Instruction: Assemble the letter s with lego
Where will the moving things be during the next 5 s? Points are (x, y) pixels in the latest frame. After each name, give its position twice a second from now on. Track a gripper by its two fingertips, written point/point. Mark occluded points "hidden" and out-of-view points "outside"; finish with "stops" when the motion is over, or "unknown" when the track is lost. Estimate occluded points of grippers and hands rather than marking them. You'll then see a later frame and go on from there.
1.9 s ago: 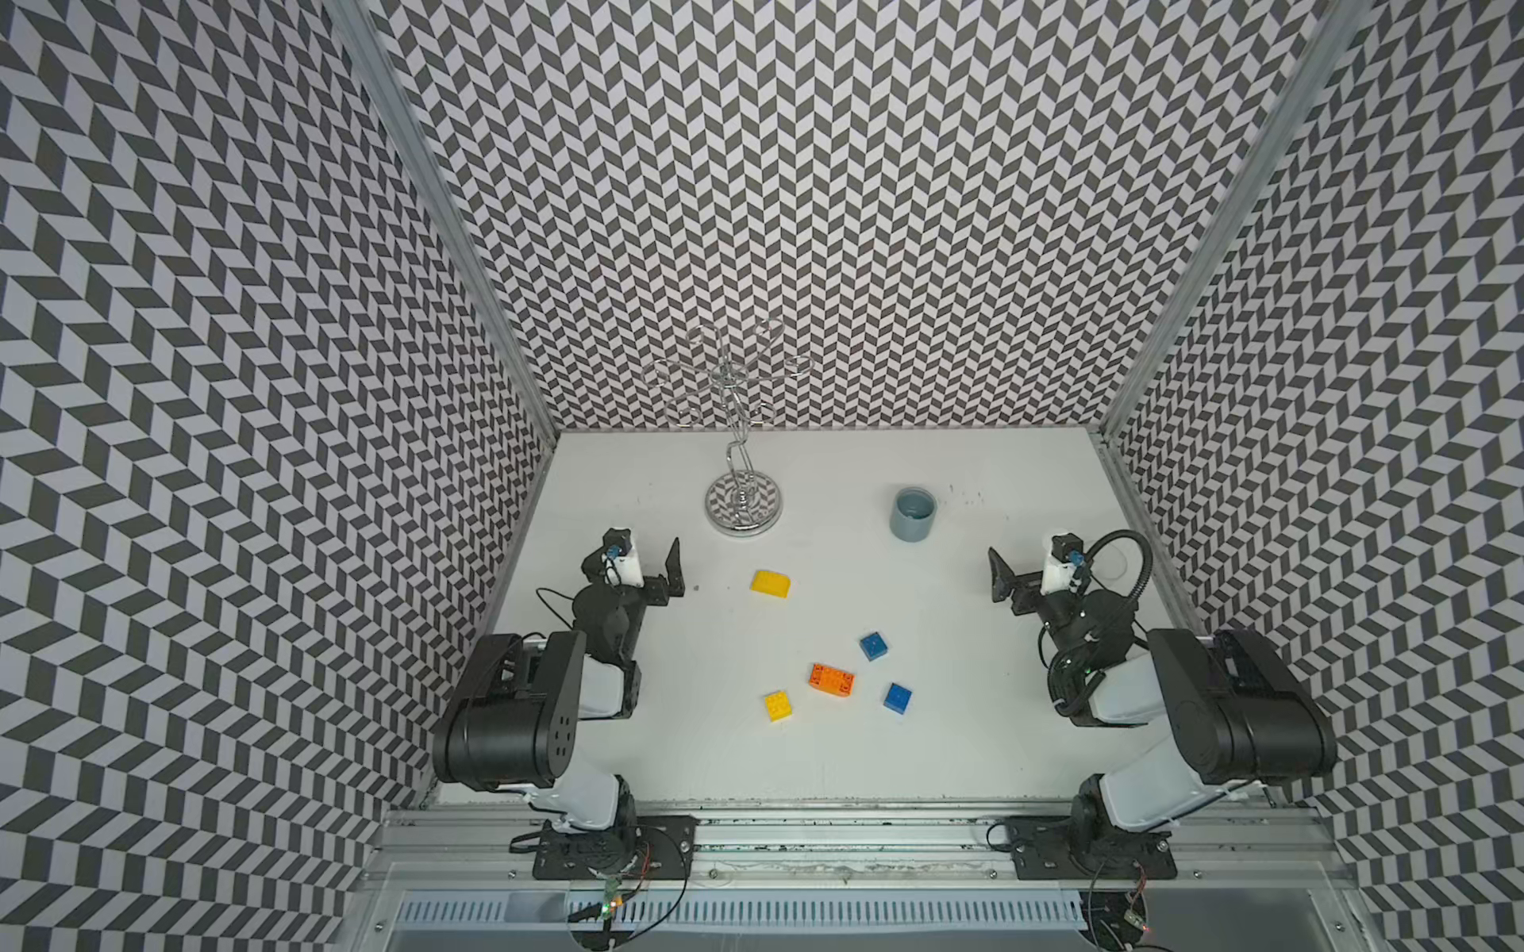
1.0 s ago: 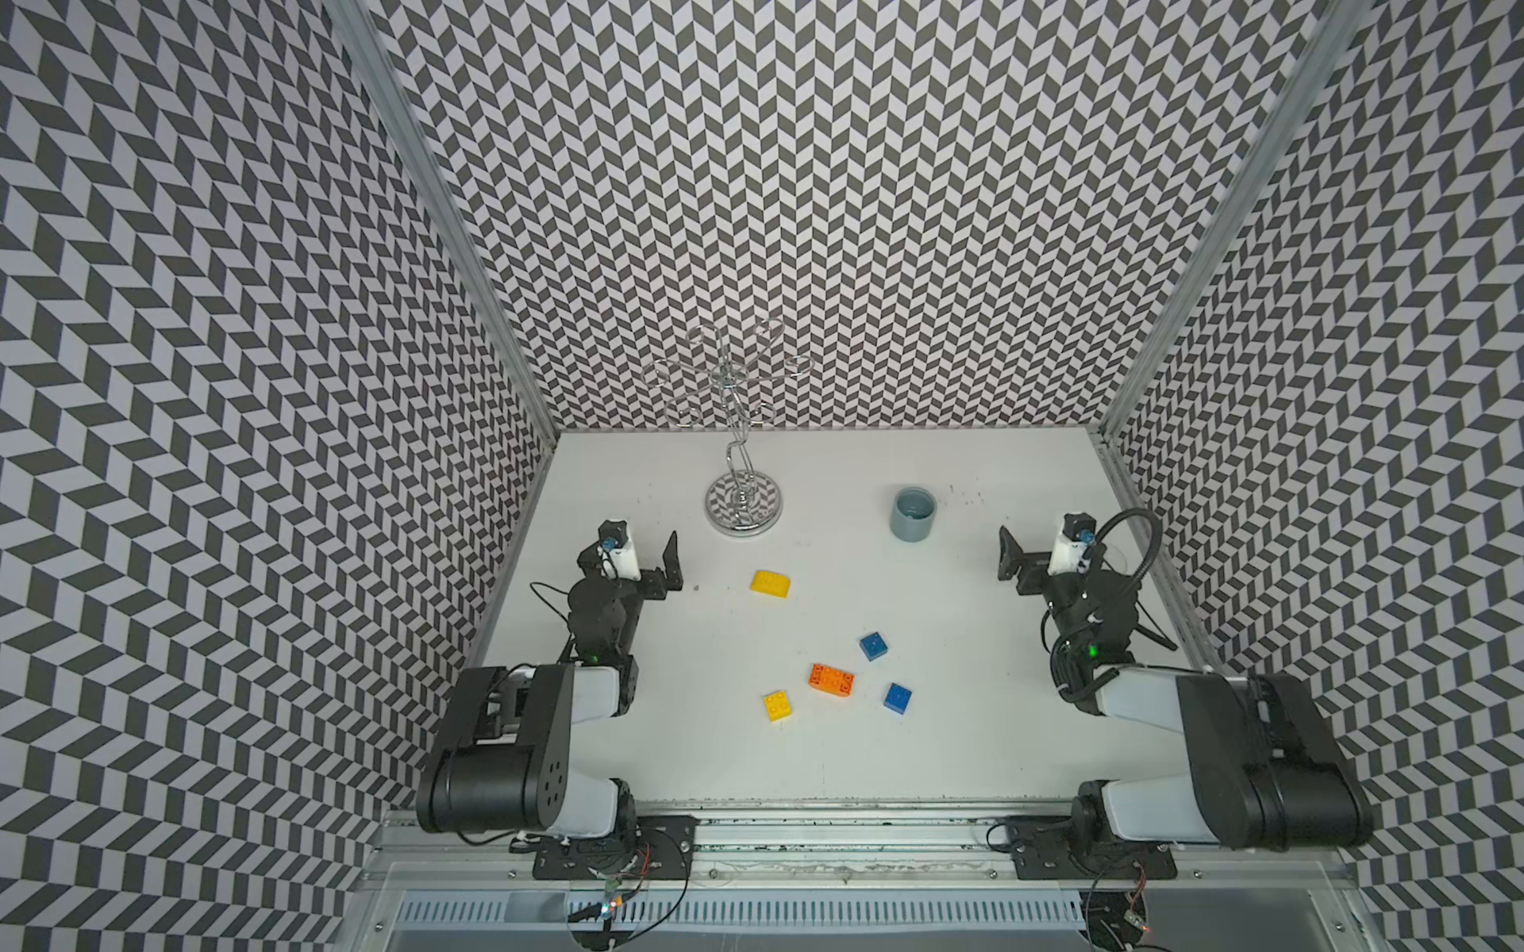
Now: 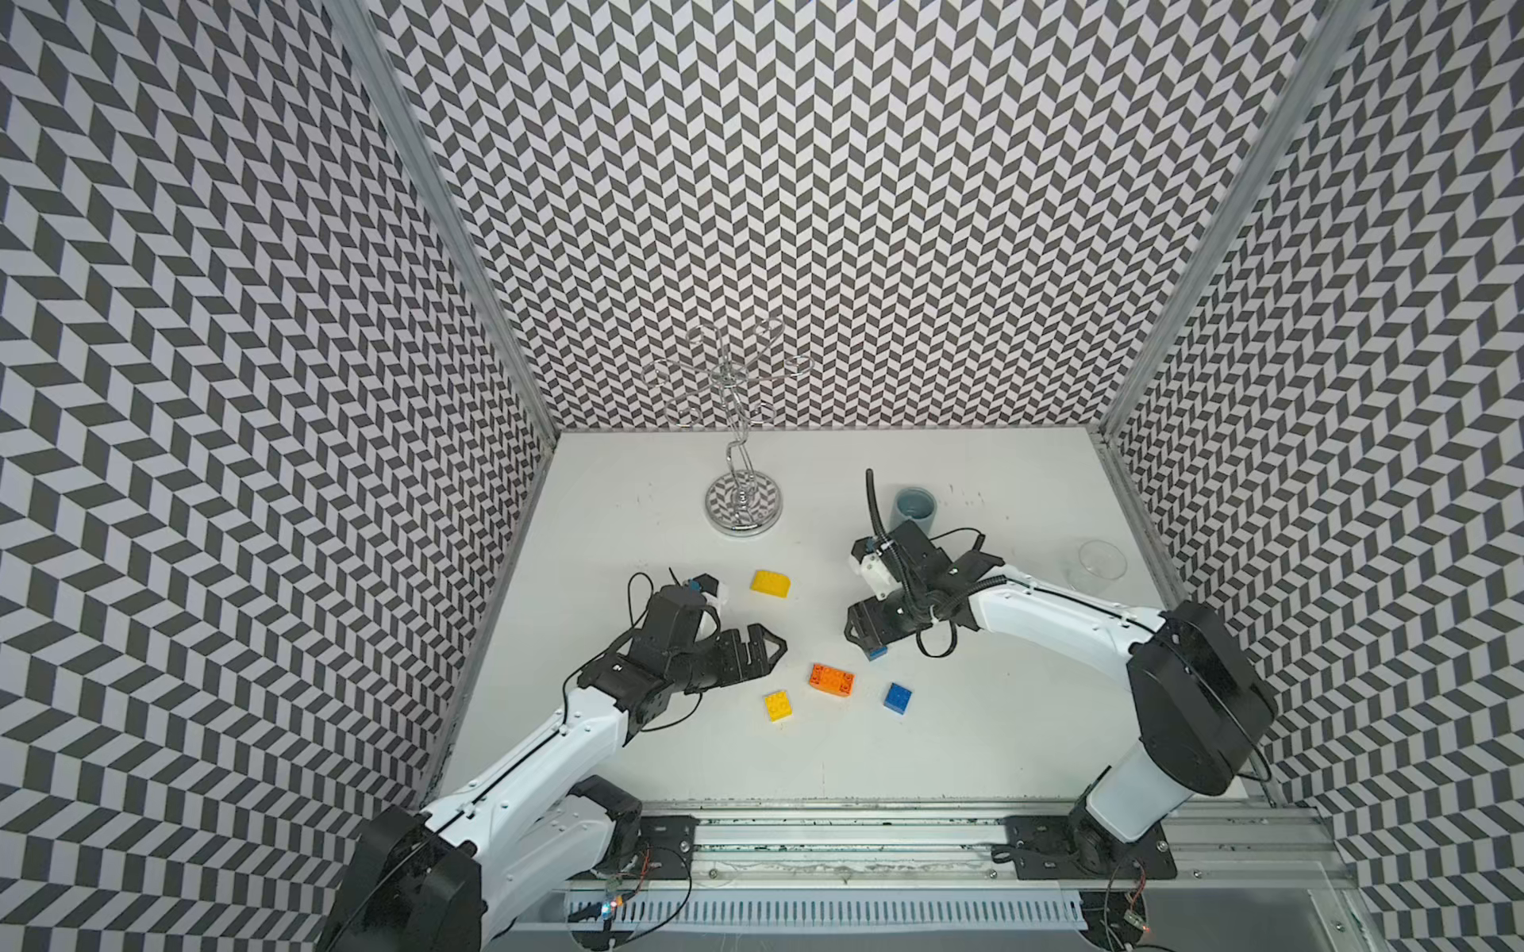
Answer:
robot's left gripper: (736, 659)/(783, 645) (735, 663)/(782, 648) (735, 663)/(782, 649) (735, 662)/(782, 649) (728, 636)/(766, 614) stops
robot's right gripper: (848, 634)/(881, 621) (857, 648)/(885, 636) (864, 651)/(886, 641) (868, 648)/(884, 640) (811, 664)/(823, 649) (829, 683)/(839, 666) (842, 694)/(848, 675) (846, 677)/(852, 658) (843, 685)/(848, 666) stops

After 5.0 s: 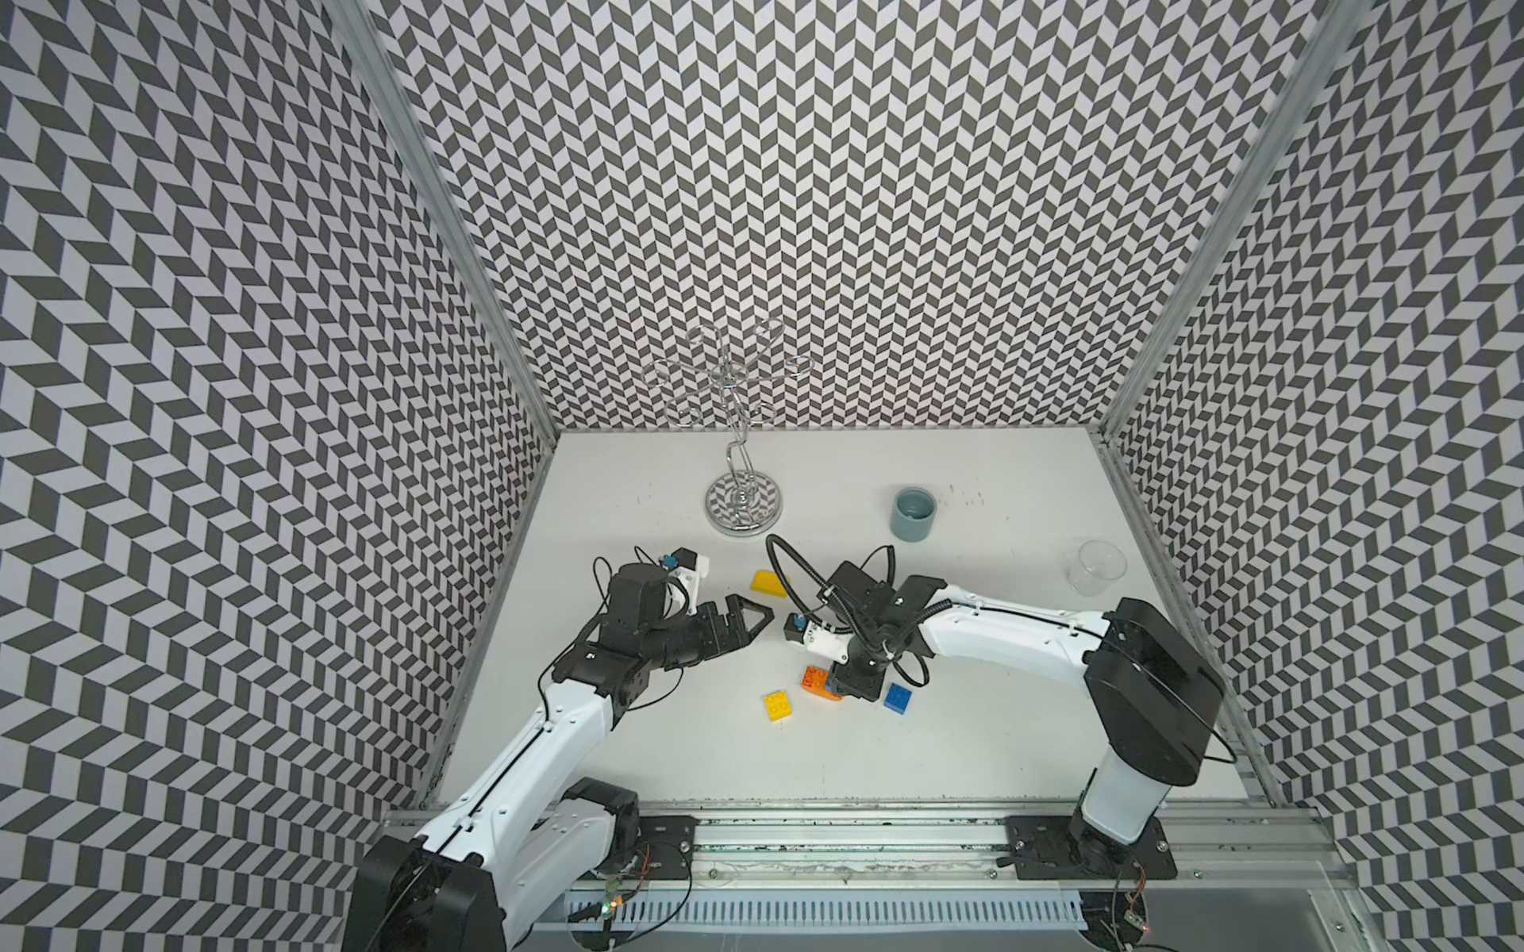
orange rectangular lego brick: (822, 683) (822, 683) (820, 683) (815, 680) (809, 679) (803, 679) (798, 680) (795, 681) (795, 681) (786, 676) (776, 673)
robot's left gripper: (732, 630)/(772, 614) (731, 632)/(772, 615) (730, 632)/(771, 615) (730, 633)/(771, 615) (730, 633)/(771, 615) (731, 633)/(770, 617) (743, 649)/(768, 637) (759, 658)/(778, 649) (747, 655)/(769, 646) (685, 639)/(712, 623) (690, 640)/(716, 625)
robot's right gripper: (836, 691)/(841, 673) (831, 688)/(836, 670) (835, 694)/(841, 676) (829, 690)/(834, 673) (820, 692)/(825, 674) (821, 691)/(826, 672) (821, 692)/(827, 674) (819, 690)/(824, 672) (805, 669)/(806, 650) (811, 691)/(810, 672) (792, 671)/(792, 652)

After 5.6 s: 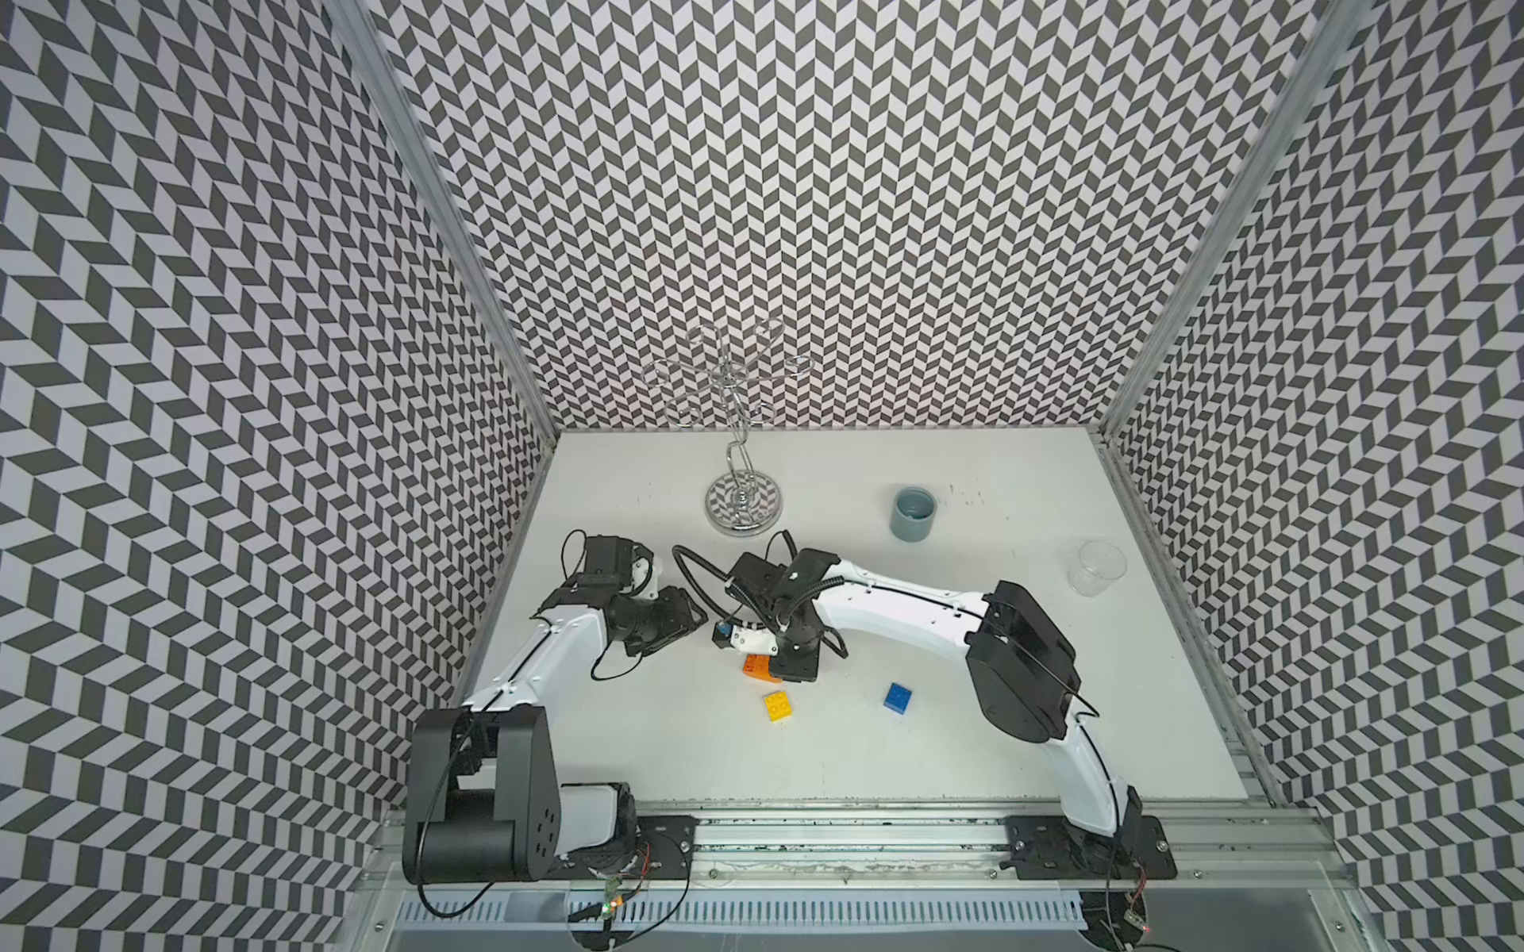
robot's left gripper: (680, 632)/(706, 618) (690, 635)/(709, 625) (692, 635)/(711, 625) (694, 637)/(713, 627) (693, 637)/(712, 628) (697, 637)/(715, 629) (724, 642)/(737, 636) (738, 646)/(750, 640) (753, 654)/(766, 649) (746, 666)/(762, 658) (755, 693)/(770, 684)
robot's right gripper: (789, 677)/(791, 658) (776, 669)/(779, 650) (774, 670)/(777, 651) (776, 670)/(779, 651) (776, 675)/(779, 656) (776, 667)/(781, 648) (845, 652)/(857, 639) (836, 652)/(874, 617) stops

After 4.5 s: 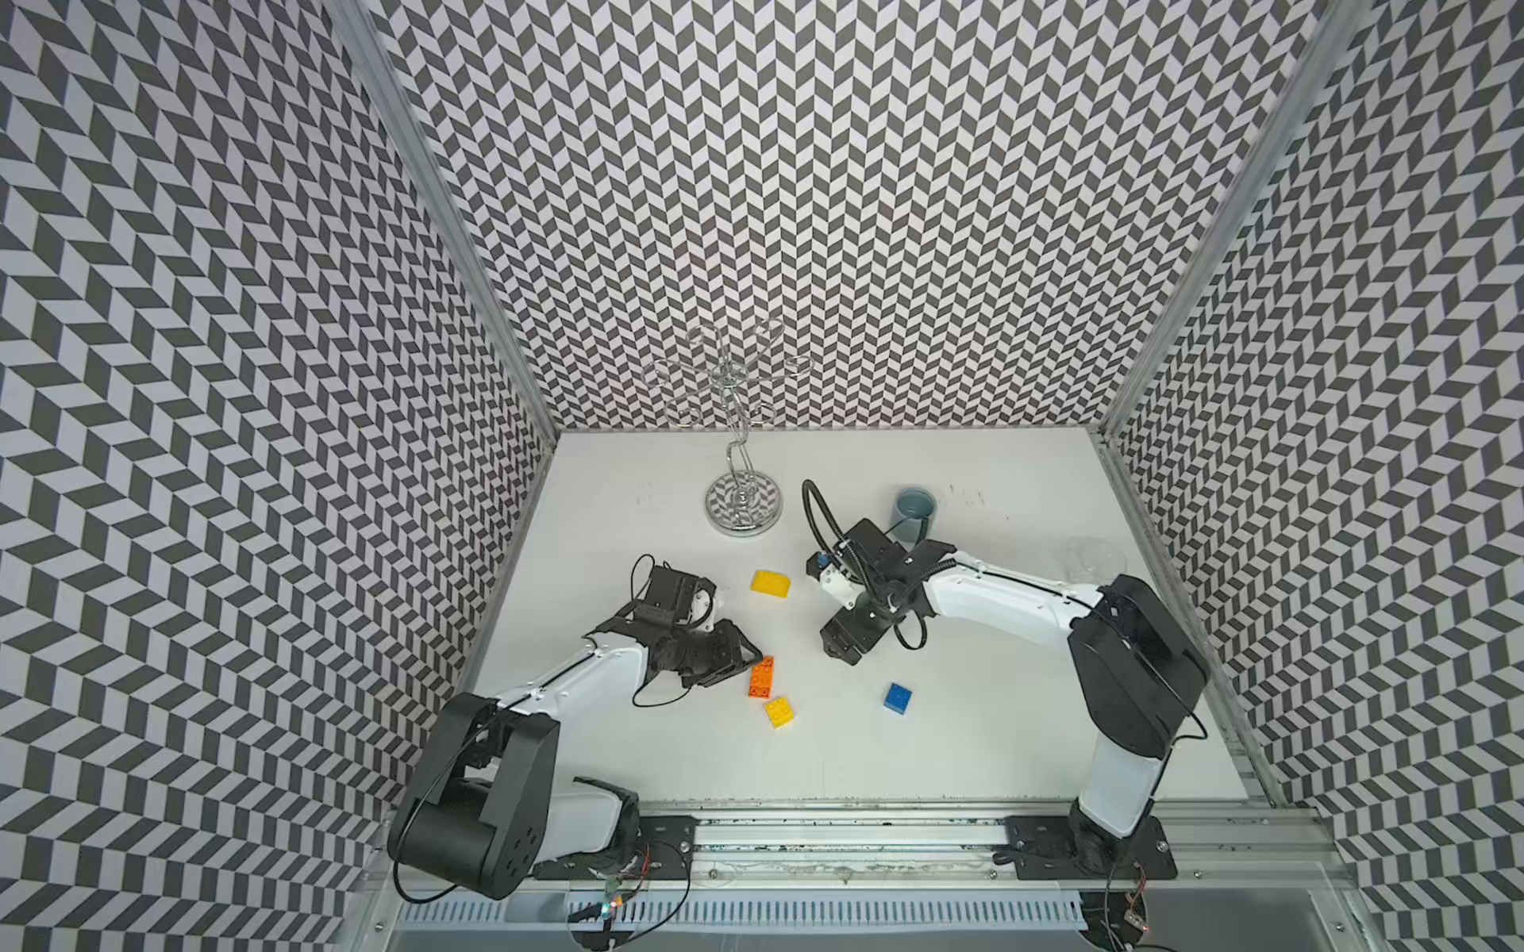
orange rectangular lego brick: (760, 678) (766, 672) (781, 654) stops
robot's left gripper: (746, 666)/(762, 658) (755, 693)/(770, 684) (785, 668)/(800, 659) (783, 647)/(799, 638) (753, 638)/(768, 628) (744, 645)/(759, 634) (740, 648)/(755, 637) (733, 647)/(749, 636) (718, 638)/(731, 625) (736, 645)/(748, 632) (754, 650)/(766, 638)
robot's right gripper: (827, 651)/(859, 616) (833, 657)/(864, 621) (832, 654)/(859, 621) (835, 659)/(856, 630) (832, 658)/(850, 632) (835, 654)/(849, 633) (837, 650)/(847, 635) (828, 644)/(837, 628) (778, 616)/(776, 596) (802, 629)/(801, 609) (812, 599)/(816, 580)

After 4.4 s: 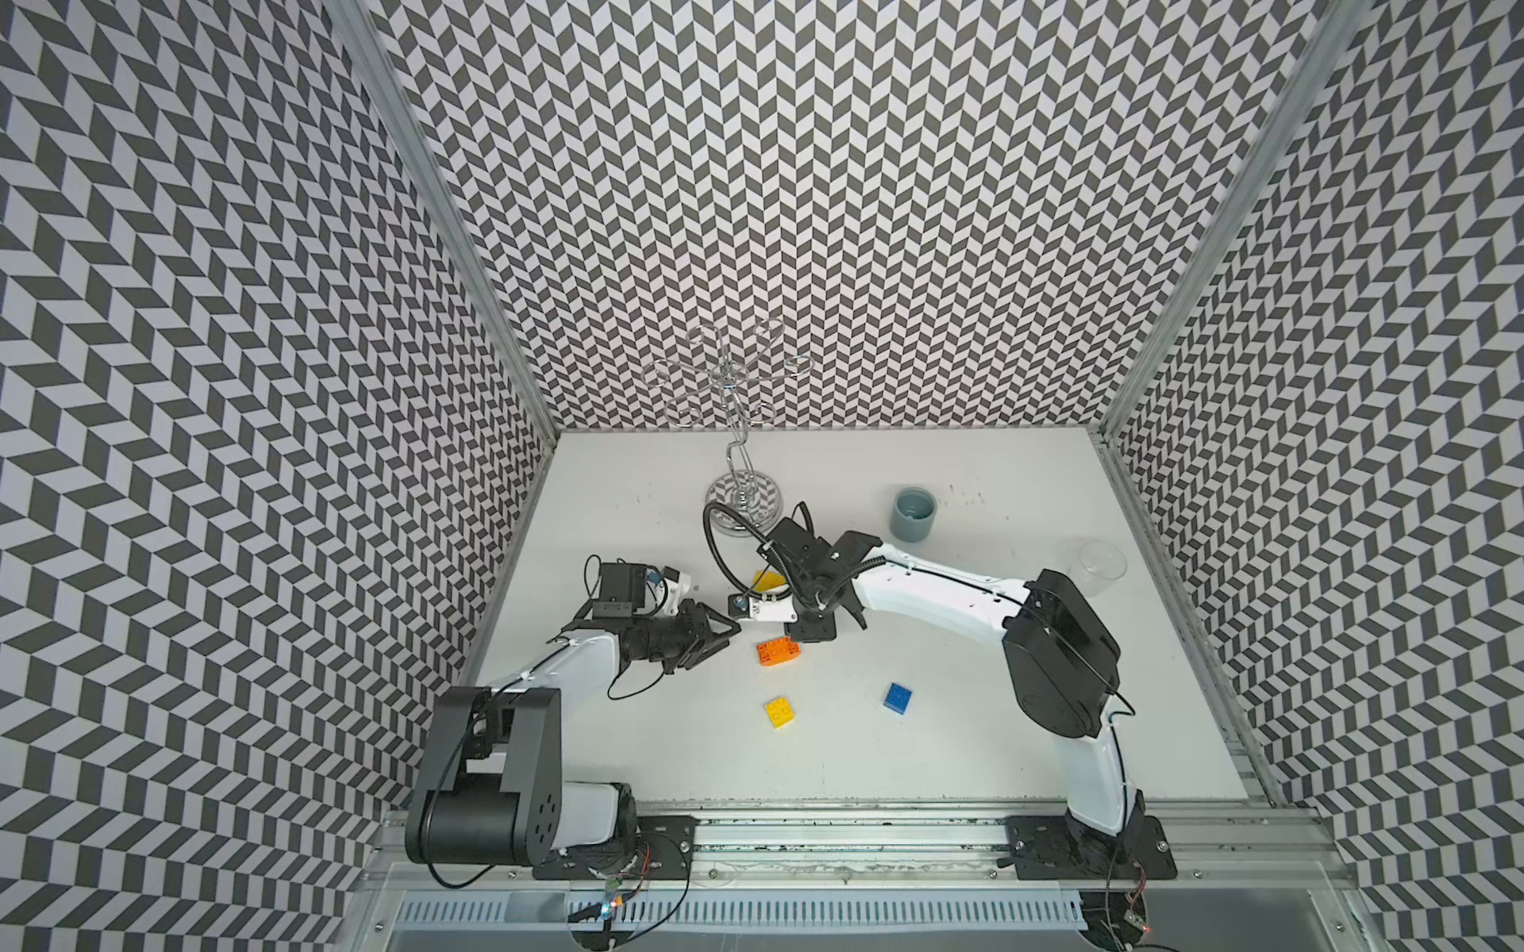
robot's left gripper: (729, 641)/(740, 628) (753, 652)/(766, 640) (765, 654)/(779, 642) (779, 642)/(793, 631) (755, 623)/(769, 613) (725, 605)/(740, 595) (715, 608)/(730, 599) stops
robot's right gripper: (795, 628)/(793, 609) (812, 599)/(816, 579) (826, 596)/(833, 577) (834, 607)/(841, 589) (818, 639)/(824, 621) (802, 650)/(806, 632) stops

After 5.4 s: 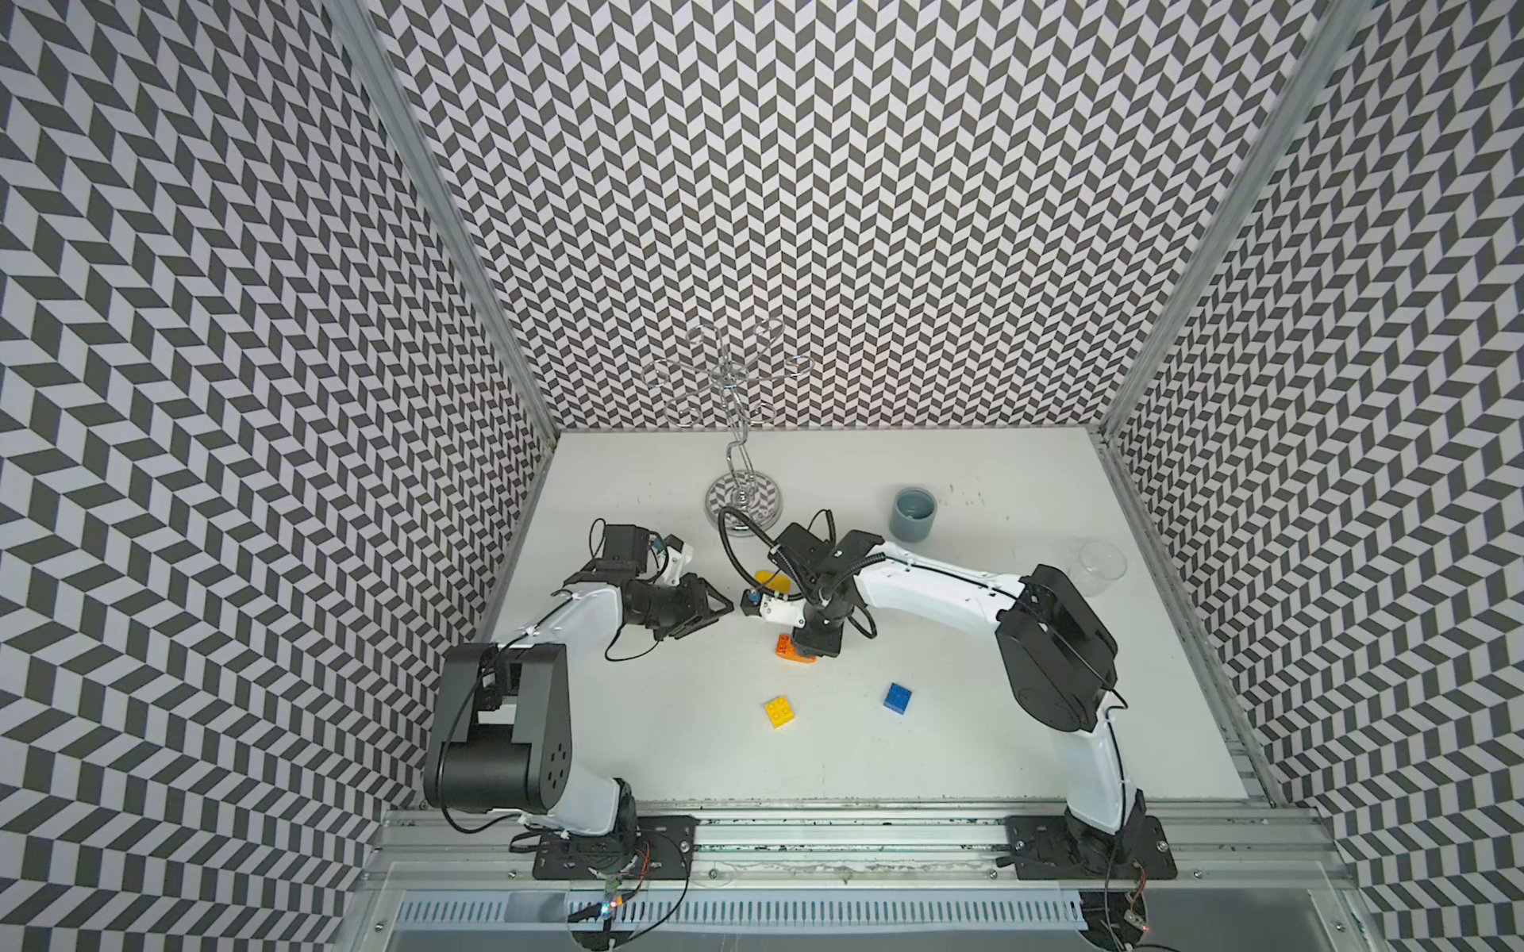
robot's right gripper: (804, 653)/(807, 634) (805, 655)/(808, 637) (805, 656)/(808, 638) (806, 654)/(810, 637) (807, 655)/(812, 637) (802, 655)/(808, 638) (802, 651)/(809, 631) (801, 565)/(846, 517) (868, 680)/(909, 652) (876, 709)/(914, 685) (867, 713)/(895, 693)

